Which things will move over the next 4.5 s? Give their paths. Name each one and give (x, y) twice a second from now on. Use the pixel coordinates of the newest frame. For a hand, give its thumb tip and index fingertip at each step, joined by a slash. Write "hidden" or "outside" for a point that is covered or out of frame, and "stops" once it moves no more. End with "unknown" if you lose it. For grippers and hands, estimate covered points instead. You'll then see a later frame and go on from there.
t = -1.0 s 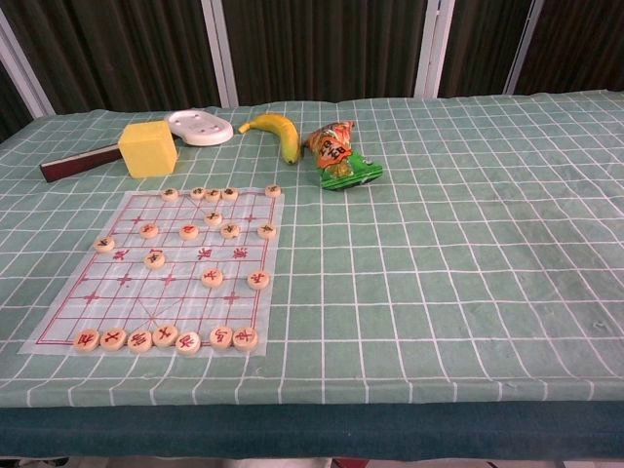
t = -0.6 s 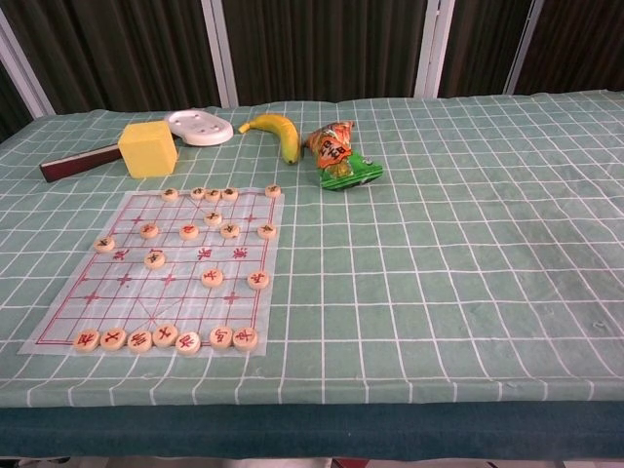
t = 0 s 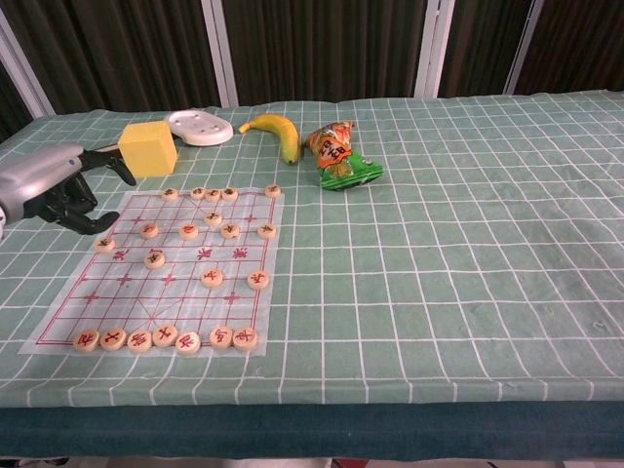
round wooden chess piece with red character: (149, 230) (149, 230) (149, 230) (150, 230) (152, 229) (132, 224) (103, 231) (100, 235) stops
five-fingered robot hand: (116, 214)/(134, 183) (137, 231)/(148, 205) (145, 240)/(155, 217) (144, 242)/(151, 222) (147, 239)/(153, 220) (127, 235)/(134, 216) (98, 242)/(105, 223) (95, 245)/(104, 225) (98, 244)/(110, 221) outside

